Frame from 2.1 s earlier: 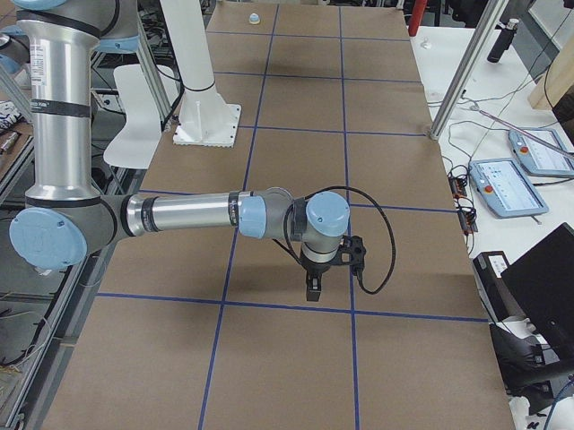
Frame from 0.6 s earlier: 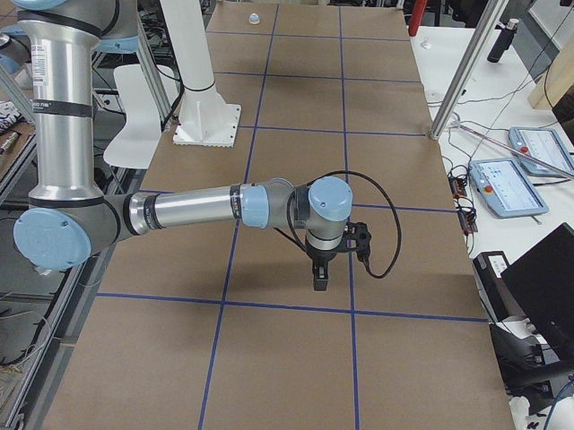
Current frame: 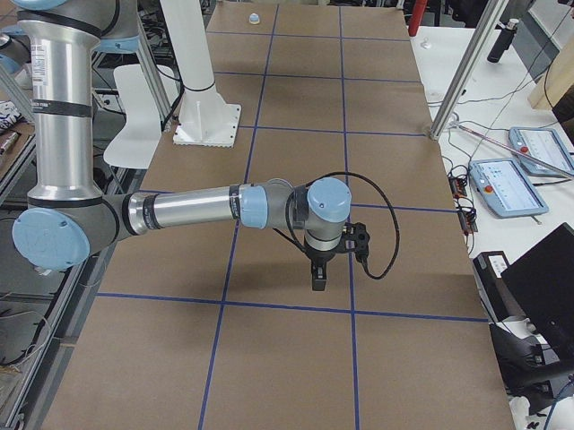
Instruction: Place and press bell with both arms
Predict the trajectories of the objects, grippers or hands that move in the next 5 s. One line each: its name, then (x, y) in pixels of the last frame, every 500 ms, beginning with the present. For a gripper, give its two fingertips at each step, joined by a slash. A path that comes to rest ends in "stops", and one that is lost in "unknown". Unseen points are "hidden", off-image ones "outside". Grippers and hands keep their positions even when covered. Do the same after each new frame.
robot's left gripper: outside outside outside outside/(277, 2) (257, 14)/(272, 14) (252, 20)/(266, 20) (250, 23)/(264, 23) (249, 21)/(263, 21) (248, 19)/(261, 20) (246, 21)/(260, 22) (245, 21)/(256, 22)
robot's right gripper: (315, 254)/(316, 285) (313, 251)/(314, 282) (313, 250)/(314, 281) (314, 247)/(315, 278) (315, 244)/(317, 275) (315, 244)/(317, 275) (315, 243)/(317, 274) stops

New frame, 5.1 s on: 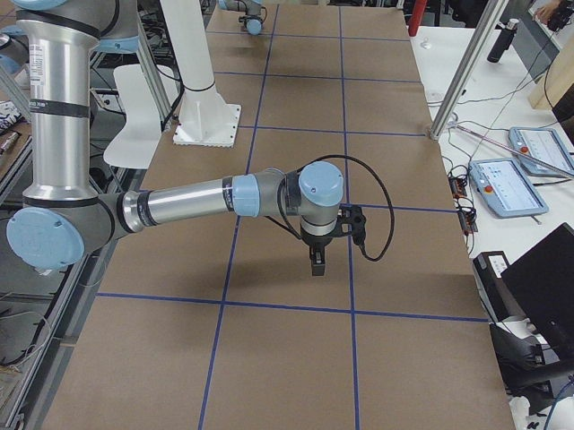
small blue and white bell: hidden hidden hidden hidden hidden hidden hidden hidden hidden (347, 79) (343, 93)
robot's left gripper: (245, 21)/(255, 22) (246, 10)/(256, 11) outside outside outside (248, 14)/(258, 21) (274, 24)/(283, 31) (307, 26)/(316, 35) (333, 40)/(340, 48) (346, 69)/(347, 77) (346, 96)/(342, 103)

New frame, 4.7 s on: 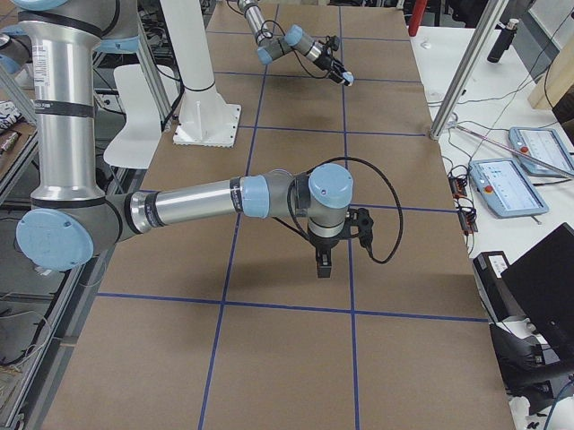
small blue and white bell: (347, 79) (341, 100) (334, 121) (332, 124) (331, 127) (329, 129) (327, 131) (325, 133) (323, 134) hidden hidden
robot's left gripper: (349, 80)/(348, 87) (343, 102)/(339, 108) (339, 122)/(334, 128) (338, 126)/(332, 133) (336, 128)/(330, 136) (334, 130)/(328, 137) (333, 131)/(327, 138) (333, 128)/(325, 138) (341, 120)/(334, 130) (363, 97)/(358, 108) (371, 71)/(366, 81)
robot's right gripper: (320, 241)/(322, 272) (321, 242)/(323, 273) (320, 243)/(322, 274) (319, 246)/(321, 277) (320, 246)/(321, 277) (320, 246)/(321, 277) (320, 246)/(321, 277) (319, 246)/(321, 277) (326, 238)/(329, 269) (345, 208)/(351, 235) (355, 145)/(358, 167)

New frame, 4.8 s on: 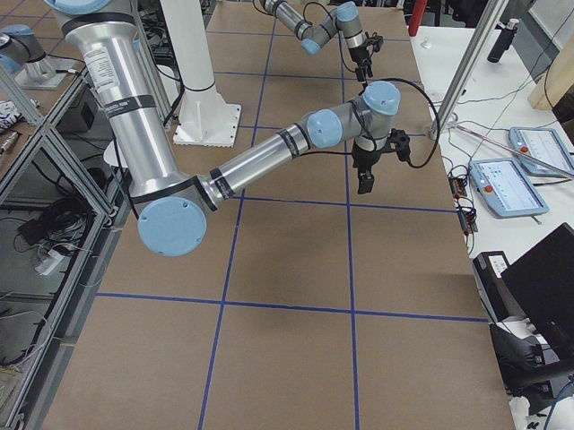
robot's left gripper: (371, 80)/(366, 90) (368, 59)/(362, 69) (356, 44)/(350, 53) (355, 40)/(348, 50) (355, 40)/(348, 50) (355, 40)/(348, 50) (355, 40)/(348, 50) (355, 40)/(348, 50) (354, 40)/(347, 49) (351, 26)/(344, 35) outside/(338, 7)
robot's right gripper: (356, 168)/(361, 192) (348, 124)/(348, 143) (341, 109)/(339, 123) (335, 114)/(334, 117) (328, 122)/(328, 122) (326, 127)/(326, 127) (322, 131)/(322, 131) (324, 125)/(324, 125) (331, 111)/(329, 117) (332, 127)/(331, 144) (331, 174)/(335, 194)

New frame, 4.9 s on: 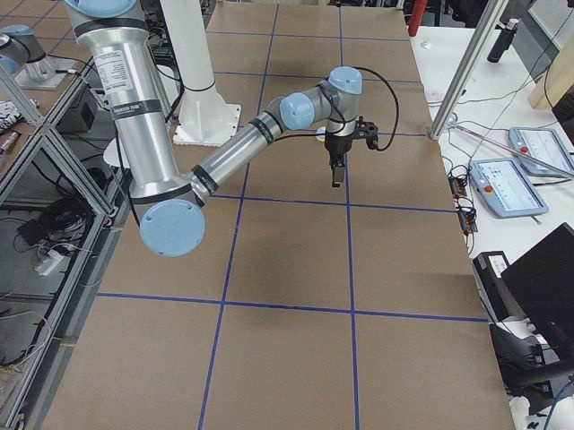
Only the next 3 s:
robot's left gripper: (346, 1)/(338, 10) outside/(330, 1) outside/(328, 1) outside/(325, 1) outside/(322, 1) stops
robot's right gripper: (332, 167)/(335, 187) (315, 227)/(321, 254) (303, 258)/(305, 288) (300, 270)/(301, 301) stops

